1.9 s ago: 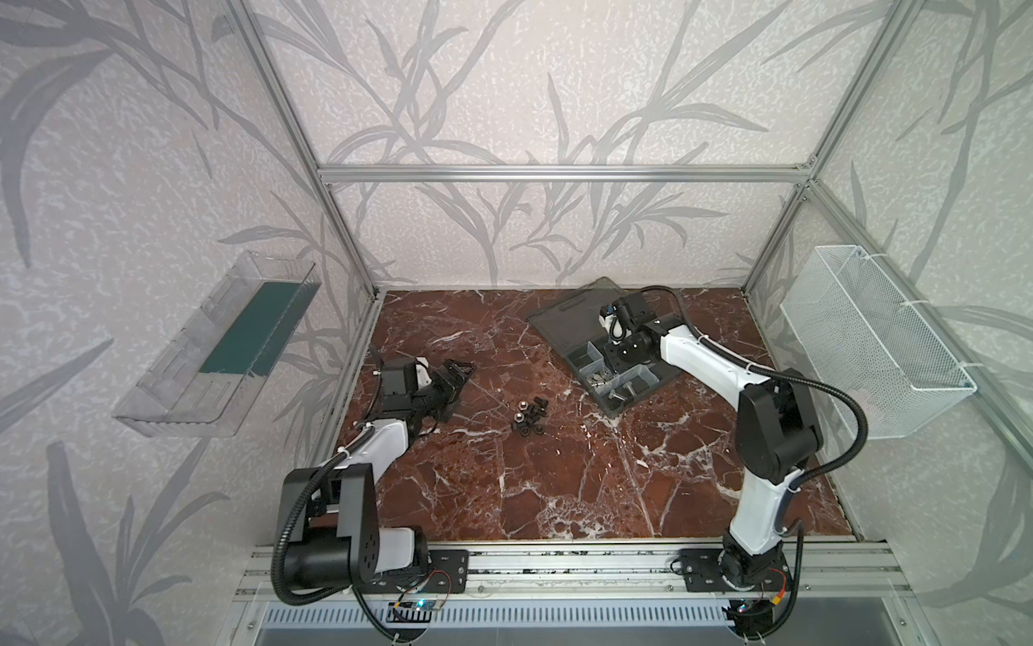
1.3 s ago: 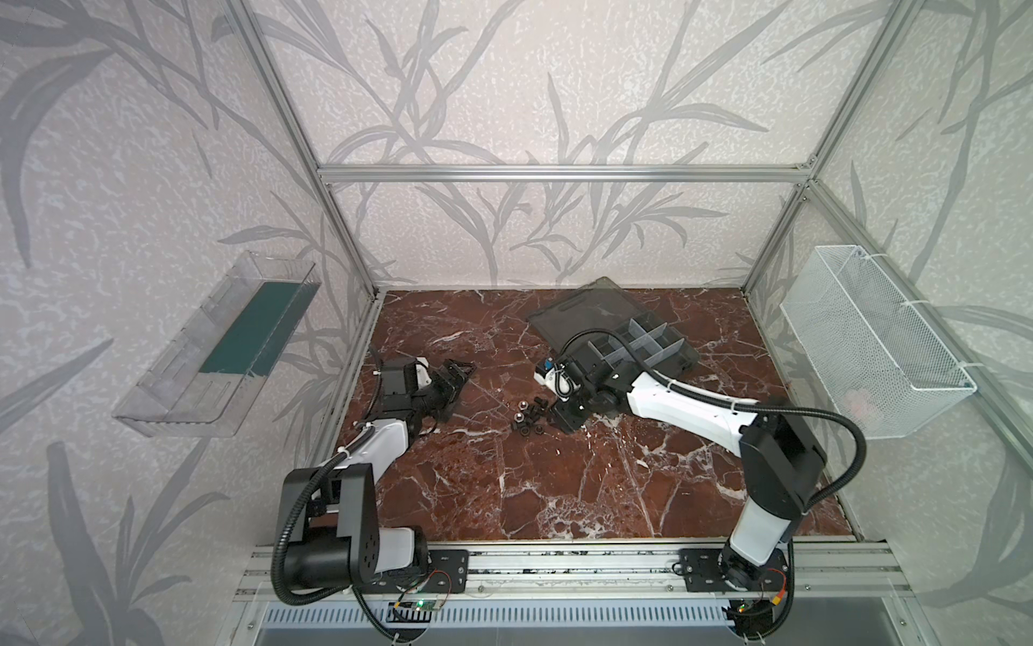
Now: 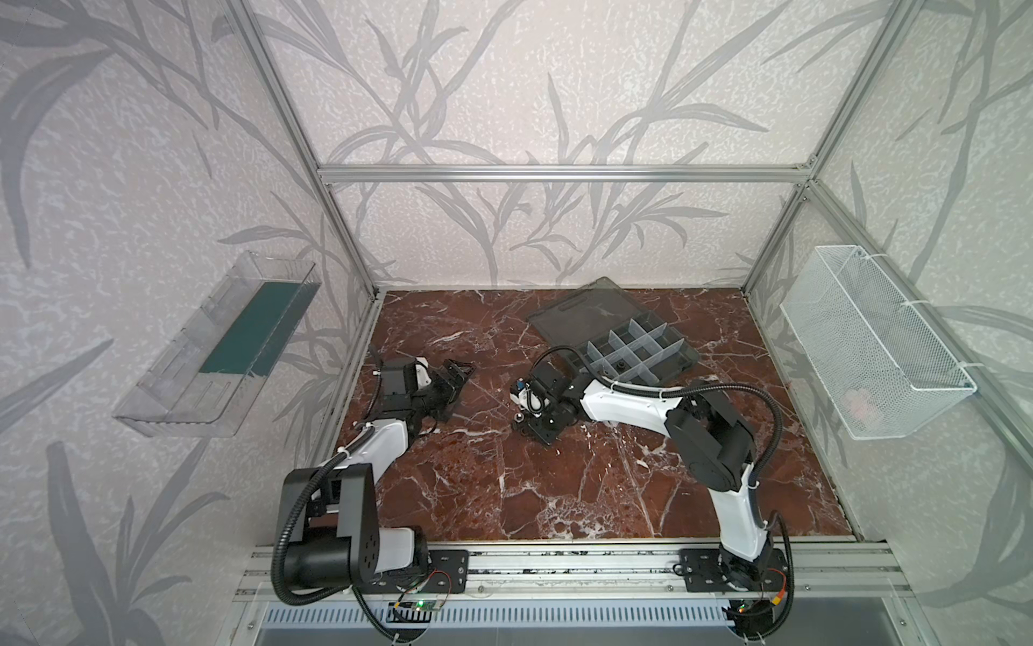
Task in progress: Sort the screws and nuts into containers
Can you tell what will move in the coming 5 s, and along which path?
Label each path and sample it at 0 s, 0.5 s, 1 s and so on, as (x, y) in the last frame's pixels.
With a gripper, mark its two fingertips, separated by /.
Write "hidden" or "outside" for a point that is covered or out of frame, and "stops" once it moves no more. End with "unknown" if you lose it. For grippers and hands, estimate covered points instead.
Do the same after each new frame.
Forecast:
right gripper: (536, 431)/(528, 423) (536, 428)/(529, 423) (544, 423)/(537, 419) (592, 378)/(586, 373) (613, 363)/(606, 358) (610, 366)/(603, 360) (573, 396)/(565, 389) (536, 426)/(528, 418) (531, 431)/(522, 423) stops

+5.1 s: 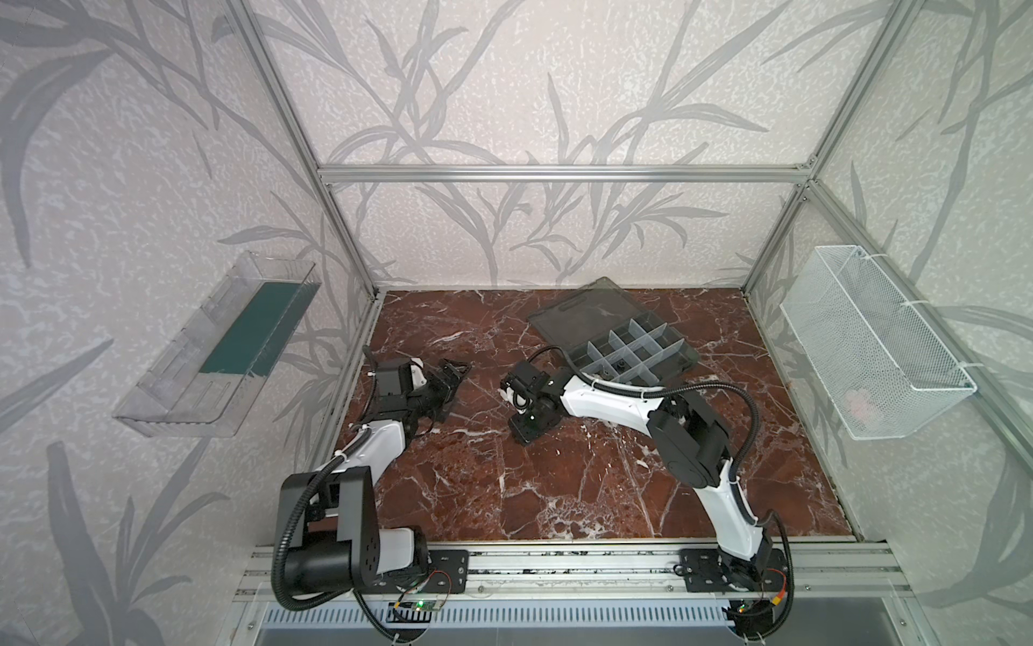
right gripper: (526, 433)/(518, 426) (526, 431)/(520, 426) (533, 423)/(527, 419) (577, 382)/(571, 377) (617, 356)/(610, 351) (623, 355)/(616, 350) (626, 354)/(619, 348) (626, 354)/(617, 347) (575, 368)/(566, 360) (537, 398)/(529, 390) (526, 422)/(517, 413)

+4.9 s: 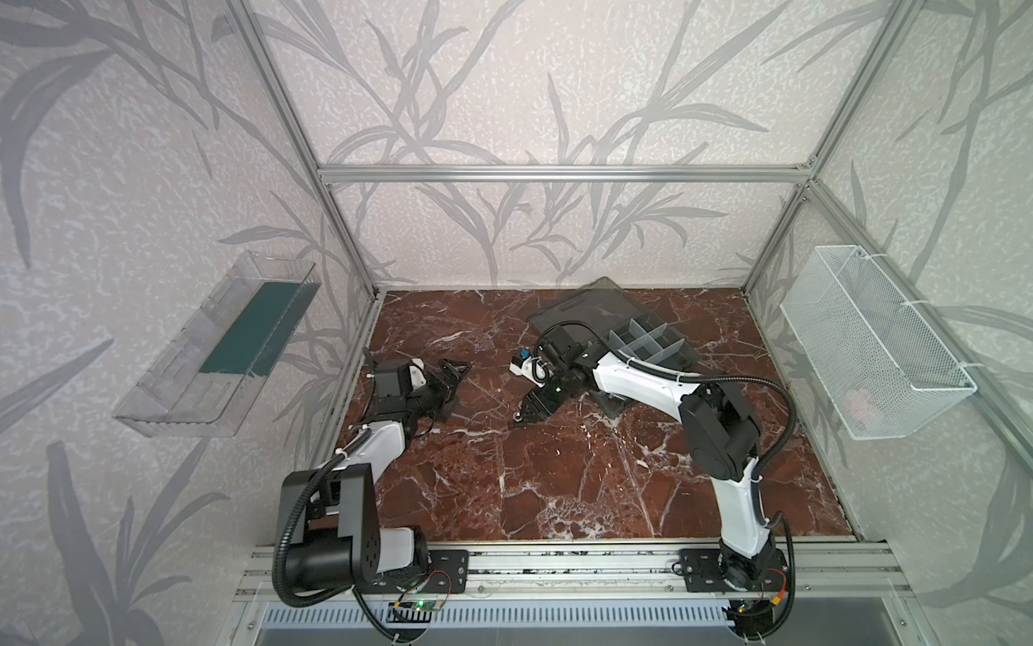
right gripper: (528, 418)/(520, 410) (516, 434)/(508, 426) (513, 433)/(505, 423) (515, 428)/(510, 422) (515, 430)/(510, 423) (553, 399)/(548, 393) (644, 368)/(641, 362) (660, 365)/(655, 359) (663, 365)/(657, 357) (644, 359)/(638, 350) (586, 397)/(580, 388)

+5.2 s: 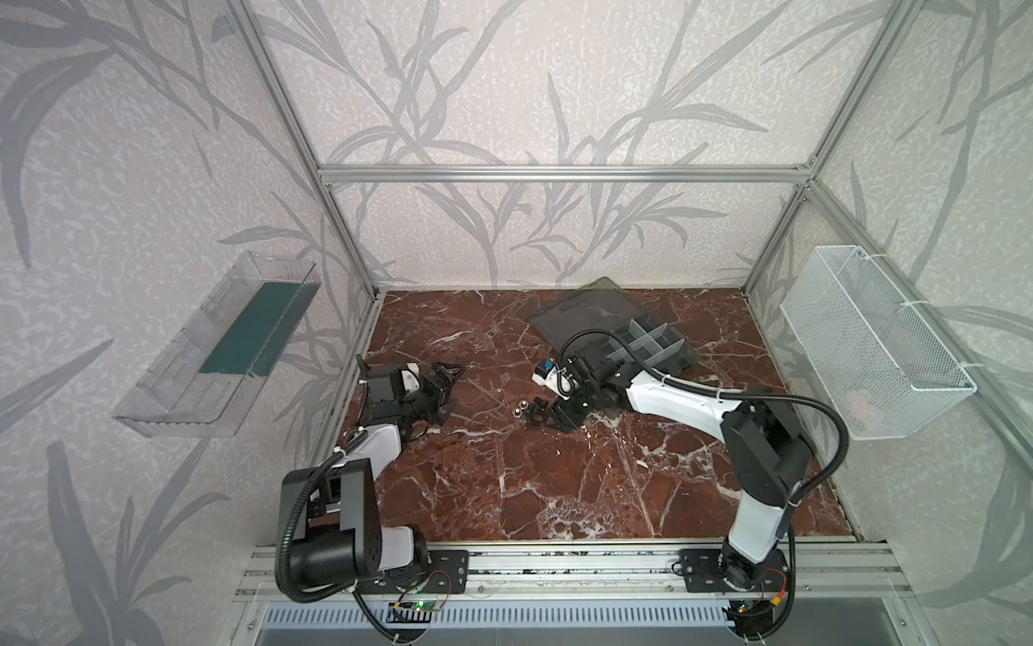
right gripper: (552, 423)/(546, 415) (533, 428)/(526, 420) (533, 427)/(526, 419) (533, 426)/(527, 419) (533, 426)/(527, 419) (533, 426)/(528, 420) (540, 419)/(535, 412) (572, 393)/(567, 386) (640, 362)/(635, 356) (662, 365)/(657, 358) (651, 359)/(645, 350)

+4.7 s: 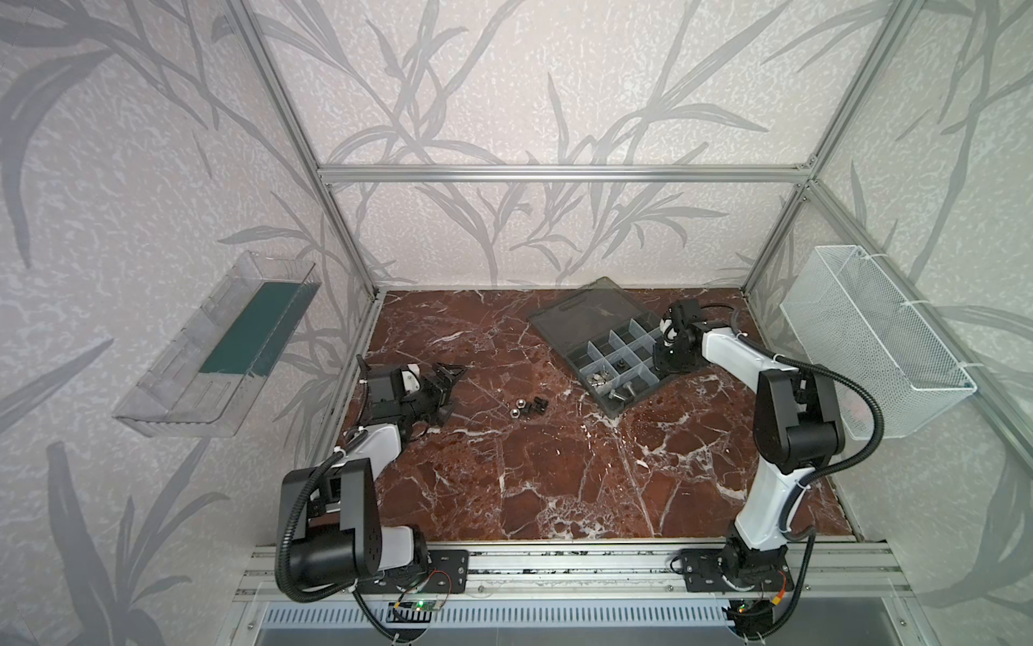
right gripper: (663, 365)/(657, 357) (640, 354)/(635, 345) (575, 385)/(569, 375) (554, 398)/(547, 390) (544, 406)/(537, 398) (544, 407)/(537, 399) (544, 405)/(539, 399) (552, 401)/(547, 394) (625, 356)/(620, 349) (652, 365)/(648, 359) (662, 364)/(656, 356)

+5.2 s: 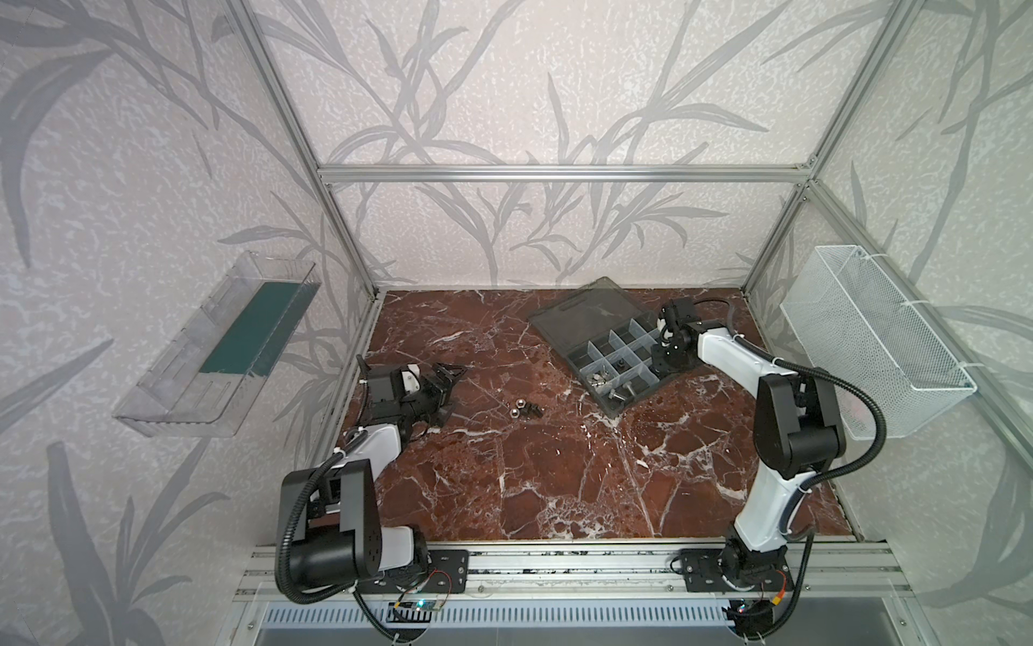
black screw: (525, 410) (525, 410) (525, 410) (525, 410) (525, 410) (510, 405) (485, 397) stops
silver nut: (521, 404) (521, 404) (521, 404) (521, 404) (521, 404) (503, 397) (470, 384) stops
right gripper: (662, 362)/(655, 354) (623, 377)/(617, 368) (579, 394)/(572, 384) (546, 412)/(539, 402) (537, 415)/(531, 406) (533, 415)/(527, 408) (541, 408)/(536, 402) (567, 381)/(562, 375) (604, 360)/(600, 353) (659, 355)/(653, 348) (668, 359)/(662, 350)

